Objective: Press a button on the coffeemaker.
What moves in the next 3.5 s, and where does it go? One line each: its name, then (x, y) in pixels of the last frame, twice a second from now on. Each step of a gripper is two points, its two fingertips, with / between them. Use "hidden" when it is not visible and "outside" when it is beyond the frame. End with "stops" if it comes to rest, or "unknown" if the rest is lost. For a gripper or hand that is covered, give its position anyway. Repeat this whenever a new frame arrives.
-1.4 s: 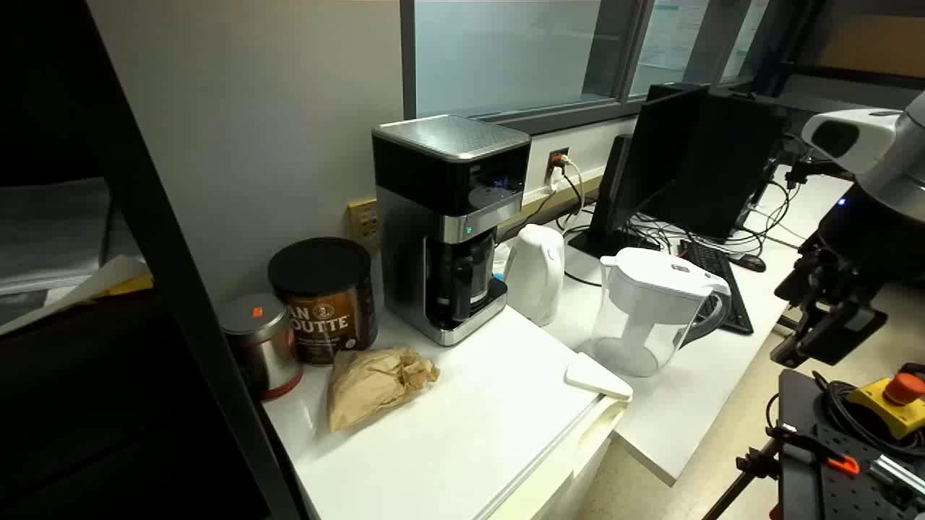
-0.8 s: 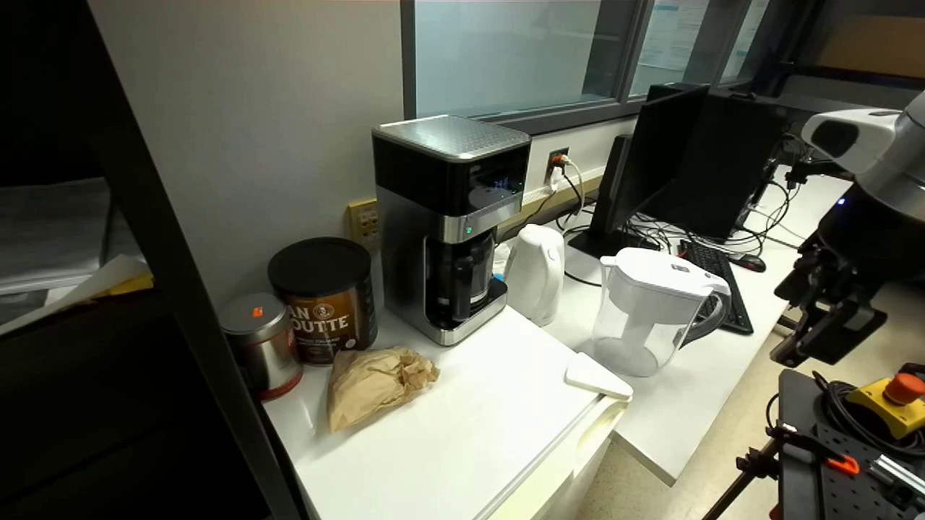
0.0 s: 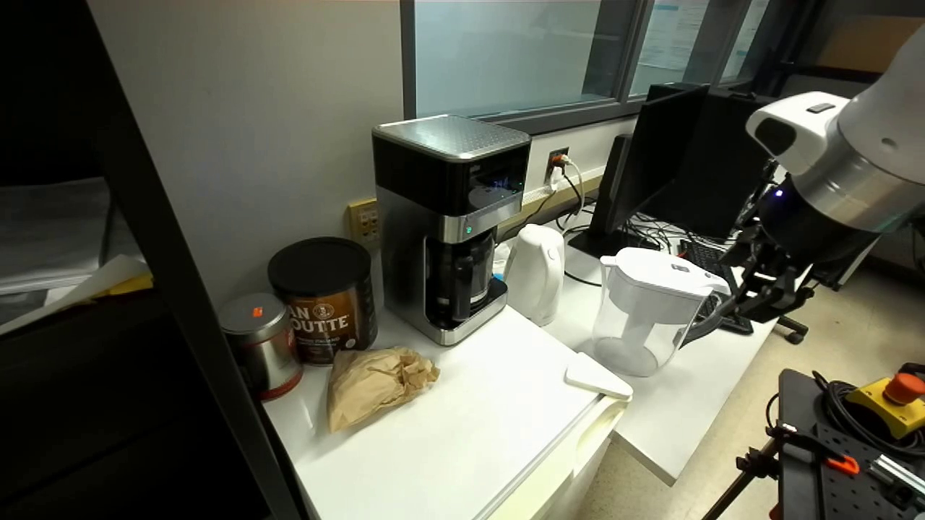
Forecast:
gripper: (725, 262)/(721, 310) (637, 241)/(636, 253) (578, 222)/(578, 224) (539, 210)/(539, 211) (515, 206)/(515, 207) (513, 206)/(512, 206) (523, 218)/(523, 219) (577, 238)/(577, 239)

